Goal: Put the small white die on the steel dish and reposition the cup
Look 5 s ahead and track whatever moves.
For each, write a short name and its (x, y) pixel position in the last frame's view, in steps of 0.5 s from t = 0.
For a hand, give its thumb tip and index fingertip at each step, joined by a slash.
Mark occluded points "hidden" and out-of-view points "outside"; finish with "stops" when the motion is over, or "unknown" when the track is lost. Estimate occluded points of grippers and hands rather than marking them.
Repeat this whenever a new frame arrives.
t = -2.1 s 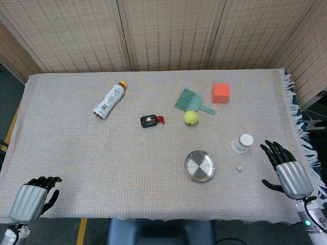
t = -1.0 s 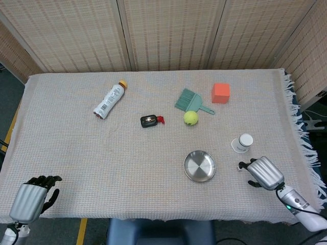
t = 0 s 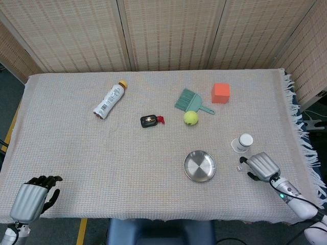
small white die: (240, 168) (240, 168) (240, 168) (240, 169) (240, 169) (241, 169) (242, 169) (231, 168) (214, 167) (201, 169) (201, 169)
right robot hand: (248, 173)/(241, 163) (246, 173)/(240, 164) (244, 173)/(240, 166) (243, 172)/(240, 166) (242, 172)/(238, 165) (242, 173)/(239, 166) (242, 172)/(240, 167) (231, 171)/(229, 166) (216, 170)/(212, 164) (211, 167)/(203, 153) (228, 153)/(218, 131)

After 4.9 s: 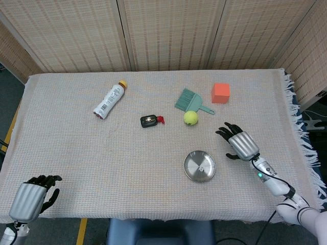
white paper cup: hidden (242, 143) (242, 144) (243, 145) (231, 146) (211, 157) (201, 163) (201, 163) (200, 162) (200, 163) (203, 163)
right robot hand: (226, 154)/(216, 132) (235, 148)/(229, 129) (243, 146)/(238, 135) (242, 148)/(241, 142) (231, 149)/(230, 144) (211, 159)/(210, 154) (201, 165)/(199, 160) (197, 165)/(195, 162) (193, 163)/(192, 160) (193, 166)/(193, 163) (196, 166)/(196, 163)

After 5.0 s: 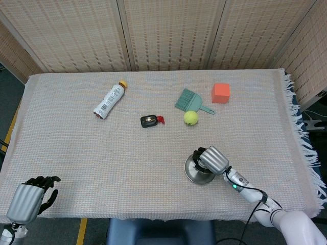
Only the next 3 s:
white paper cup: (203, 163) (200, 166) (200, 166) (201, 166) (199, 169) (209, 165) (230, 159)
right robot hand: (196, 166)/(196, 163) (192, 169)/(193, 166) (193, 170)/(194, 167) (194, 169)/(194, 166) (191, 172)/(192, 170) (201, 167)/(202, 165) (221, 161)/(222, 159)

